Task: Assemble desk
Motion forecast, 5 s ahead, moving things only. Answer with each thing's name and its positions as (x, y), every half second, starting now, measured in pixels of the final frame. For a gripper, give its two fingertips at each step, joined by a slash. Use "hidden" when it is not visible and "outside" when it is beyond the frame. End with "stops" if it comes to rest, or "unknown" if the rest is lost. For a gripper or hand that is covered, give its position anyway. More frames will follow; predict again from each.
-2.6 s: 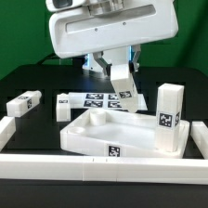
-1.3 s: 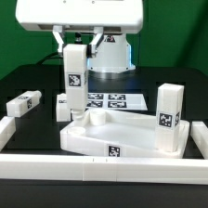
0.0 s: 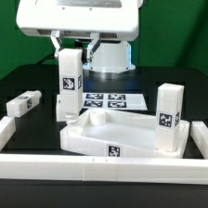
white desk leg: (71, 85) (75, 90) (78, 93) (77, 94) (77, 97) (77, 101) stops
gripper: (64, 60)/(81, 61) (67, 65)/(84, 66) (71, 69)/(88, 70) (70, 70)/(87, 71) (70, 74)/(87, 75) (70, 79)/(87, 81) (70, 80)/(87, 82) (59, 77)/(96, 81) (57, 63)/(95, 65) (65, 71)/(102, 70) (69, 73)/(106, 69)

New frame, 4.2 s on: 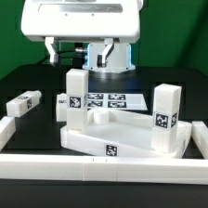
white desk leg: (77, 102) (77, 102) (77, 102) (77, 102) (77, 102) (77, 102) (77, 102) (77, 102) (78, 102) (82, 103) (82, 103)
white desk leg: (166, 119) (166, 119) (166, 119) (166, 119) (166, 119) (166, 119) (167, 119) (169, 119) (172, 118) (177, 117) (177, 117)
gripper: (59, 65)/(97, 66) (66, 72)/(103, 69) (68, 74)/(105, 70) (60, 78)/(98, 75) (58, 78)/(95, 76) (59, 78)/(95, 77) (68, 78)/(85, 77) (69, 77)/(85, 77) (71, 77)/(82, 78) (82, 78)/(87, 80) (81, 77)/(92, 81)

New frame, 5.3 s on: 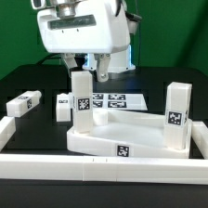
white desk leg: (83, 104) (83, 104) (83, 104) (83, 104) (84, 104) (85, 104) (92, 105) (97, 105) stops
white desk top: (130, 134) (130, 134) (130, 134) (130, 134) (132, 133) (134, 133) (140, 133) (143, 133) stops
white desk leg: (177, 117) (177, 117) (177, 117) (177, 117) (180, 115) (183, 114) (188, 111) (191, 109) stops
gripper: (76, 78)/(98, 81) (67, 80)/(102, 80) (63, 85)/(102, 82) (70, 85)/(93, 83) (73, 85)/(90, 83) (75, 85)/(91, 84) (85, 85)/(96, 86) (92, 85)/(102, 87) (83, 85)/(112, 87) (81, 86)/(119, 85) (82, 88)/(120, 85)

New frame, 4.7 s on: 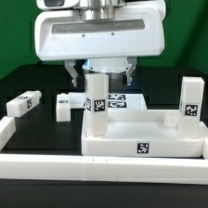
gripper: (82, 86)/(122, 85) (87, 88)/(115, 85) (90, 87)/(107, 86) (87, 87)/(104, 87) (85, 87)/(99, 89) (87, 87)/(96, 89) (86, 86)/(100, 90) (78, 88)/(110, 89) (80, 89)/(118, 89) (78, 91)/(116, 88) (88, 90)/(105, 89)

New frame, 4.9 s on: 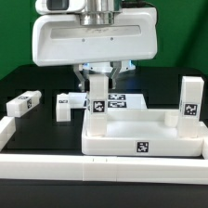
gripper: (88, 90)/(105, 89) (88, 90)/(105, 89) (86, 89)/(102, 90) (88, 89)/(100, 91) (89, 89)/(99, 91) (82, 89)/(115, 91) (81, 91)/(120, 89) (80, 92)/(117, 88) (81, 93)/(110, 88) (87, 92)/(103, 89) (86, 91)/(103, 90)

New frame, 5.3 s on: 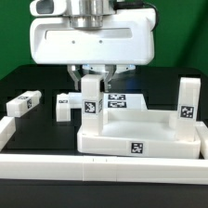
white desk leg: (92, 107) (89, 106) (85, 106) stops
white desk top: (139, 133) (135, 133) (132, 133) stops
white desk leg: (188, 111) (184, 113) (180, 115) (178, 116) stops
gripper: (86, 91)/(102, 91) (77, 89)/(92, 91) (69, 85)/(100, 88) (97, 70)/(128, 72) (98, 73)/(129, 75) (107, 72)/(135, 75) (111, 73)/(135, 76) (122, 80)/(131, 85) (130, 80)/(127, 87) (133, 95)/(126, 106) (136, 111)/(130, 125)

